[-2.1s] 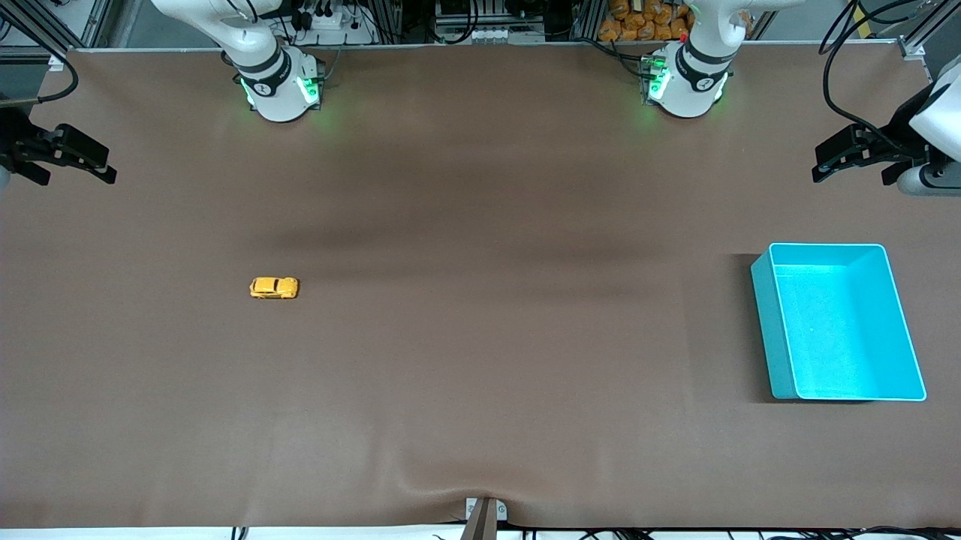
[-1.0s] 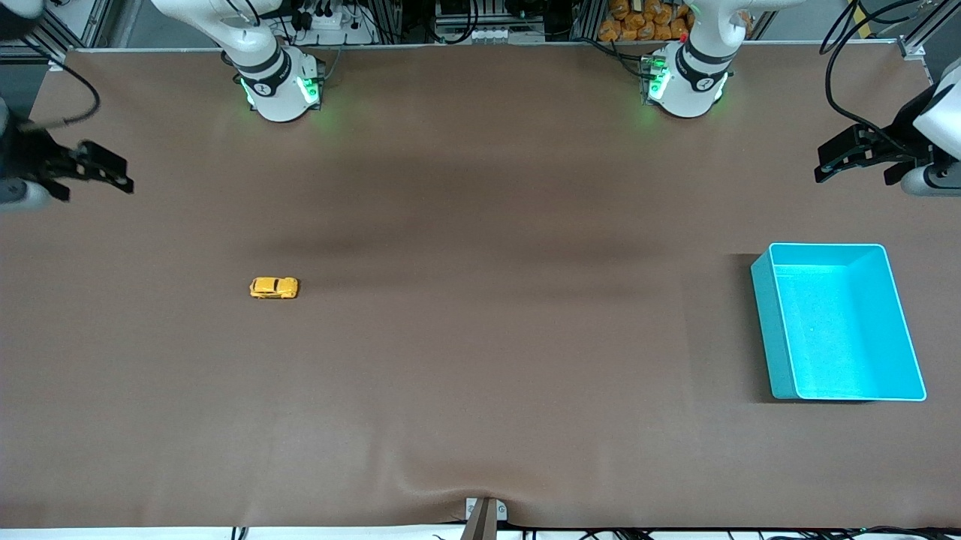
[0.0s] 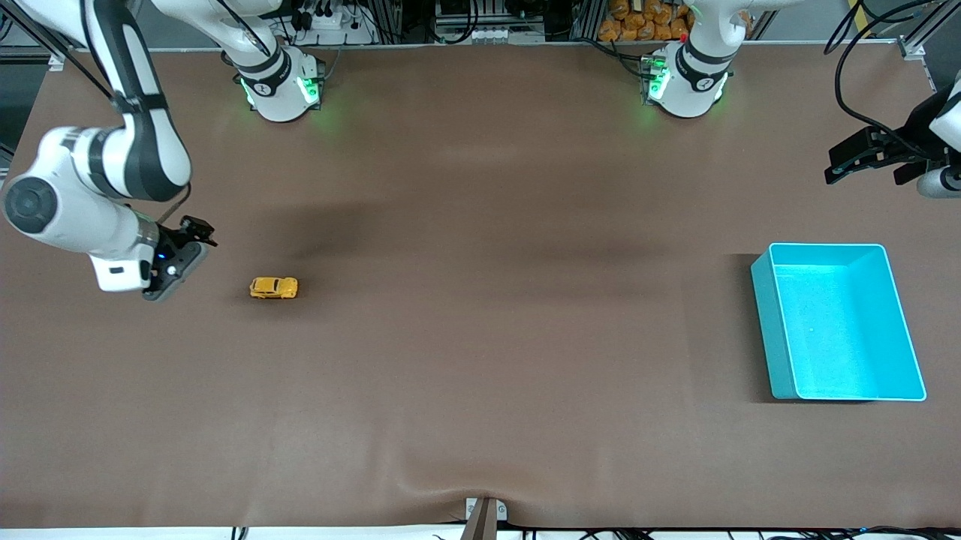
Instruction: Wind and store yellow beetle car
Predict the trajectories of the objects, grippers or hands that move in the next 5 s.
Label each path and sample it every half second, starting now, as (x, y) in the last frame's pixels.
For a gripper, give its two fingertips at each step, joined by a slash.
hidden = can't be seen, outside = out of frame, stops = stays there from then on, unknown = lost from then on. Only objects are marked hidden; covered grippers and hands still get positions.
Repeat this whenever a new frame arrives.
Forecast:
yellow beetle toy car: (273, 288) (273, 288) (273, 288) (273, 288) (273, 288) (273, 289) (272, 289) (253, 289) (229, 289) (209, 287) (190, 286)
robot's right gripper: (180, 277)/(211, 244) (216, 285)/(236, 249) (259, 291)/(270, 253) (257, 301)/(265, 265) (262, 300)/(267, 275) (265, 297)/(268, 280) (264, 296)/(267, 280) (243, 296)/(247, 280) (220, 295)/(224, 279) (197, 293)/(201, 277) (178, 292)/(183, 276)

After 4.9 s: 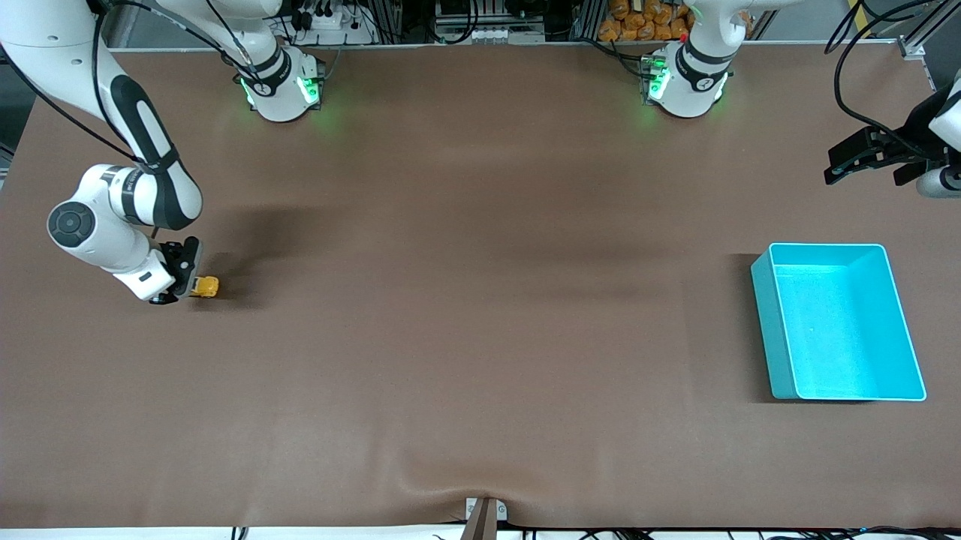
yellow beetle toy car: (195, 287) (172, 285) (254, 289) (482, 294) (651, 281) (721, 274) stops
robot's left gripper: (830, 178)/(893, 179) (830, 178)/(893, 179) (830, 178)/(893, 179) (830, 178)/(893, 179) (832, 179)/(895, 179) (832, 179)/(895, 179) (832, 180)/(895, 180) (850, 189)/(912, 187) (886, 203)/(941, 189) (830, 249)/(874, 228) (759, 270)/(791, 242)
robot's right gripper: (184, 292)/(188, 277) (160, 292)/(165, 275) (134, 304)/(145, 266) (115, 300)/(130, 261) (96, 298)/(112, 258) (54, 300)/(80, 259) outside/(39, 248) outside/(55, 235) outside/(42, 219) outside/(51, 200) (23, 189)/(92, 186)

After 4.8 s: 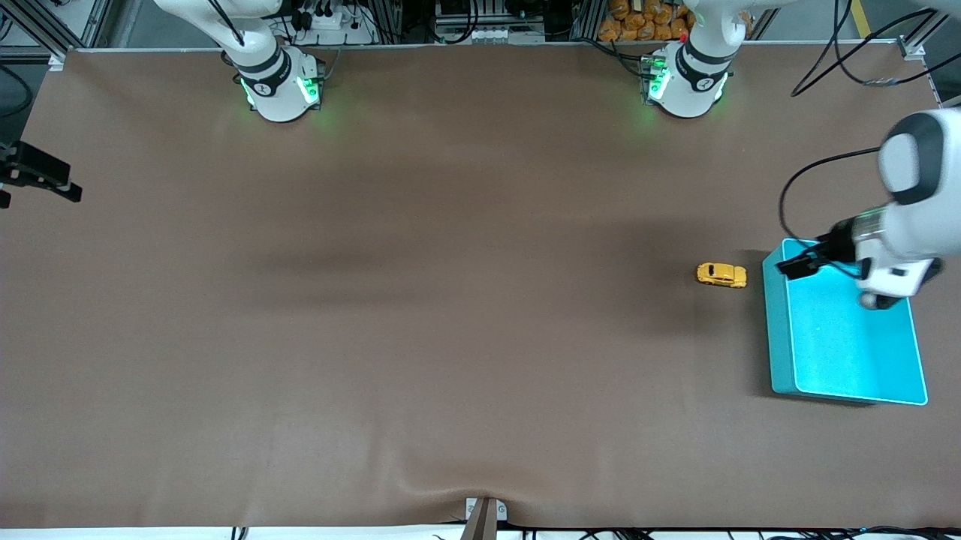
yellow beetle toy car: (721, 274) (721, 274) (721, 274) (721, 274) (721, 274) (720, 277) (731, 283) (787, 291) (851, 304) (862, 311) (849, 314)
robot's left gripper: (784, 267)/(821, 242) (744, 270)/(766, 237) (735, 280)/(742, 244) (731, 288)/(733, 252) (725, 290)/(727, 255) (722, 284)/(723, 268) (725, 297)/(727, 280) (788, 303)/(796, 286) (860, 316)/(874, 303) (850, 316)/(868, 310) (844, 320)/(863, 317)
robot's right gripper: (10, 202)/(76, 196) (26, 176)/(96, 174) (10, 162)/(80, 161) (6, 155)/(76, 155) (30, 158)/(95, 155) stops

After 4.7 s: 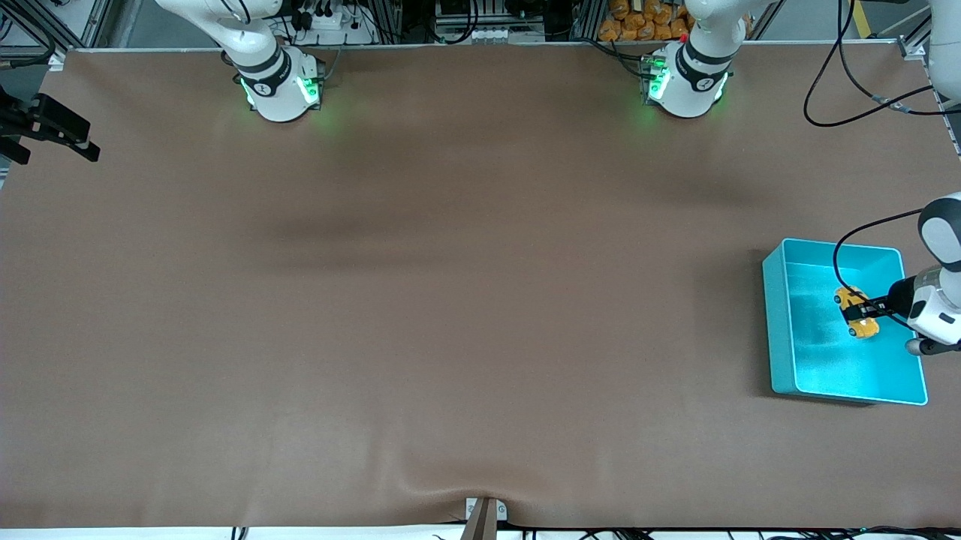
yellow beetle toy car: (856, 312) (843, 315) (830, 318) stops
robot's left gripper: (846, 317)/(865, 312) (834, 321)/(853, 319) (819, 320)/(838, 319) (828, 326)/(870, 324) (842, 311)/(889, 306) (813, 279)/(864, 271) (794, 235)/(850, 229) (803, 192)/(861, 186) (798, 176)/(859, 176) (827, 166)/(893, 170) (833, 167)/(900, 169)
robot's right gripper: (31, 159)/(96, 155) (31, 159)/(95, 156) (31, 163)/(96, 160) (31, 166)/(96, 162) (20, 164)/(86, 162) (16, 164)/(83, 161) (15, 163)/(81, 161) (11, 163)/(77, 161) stops

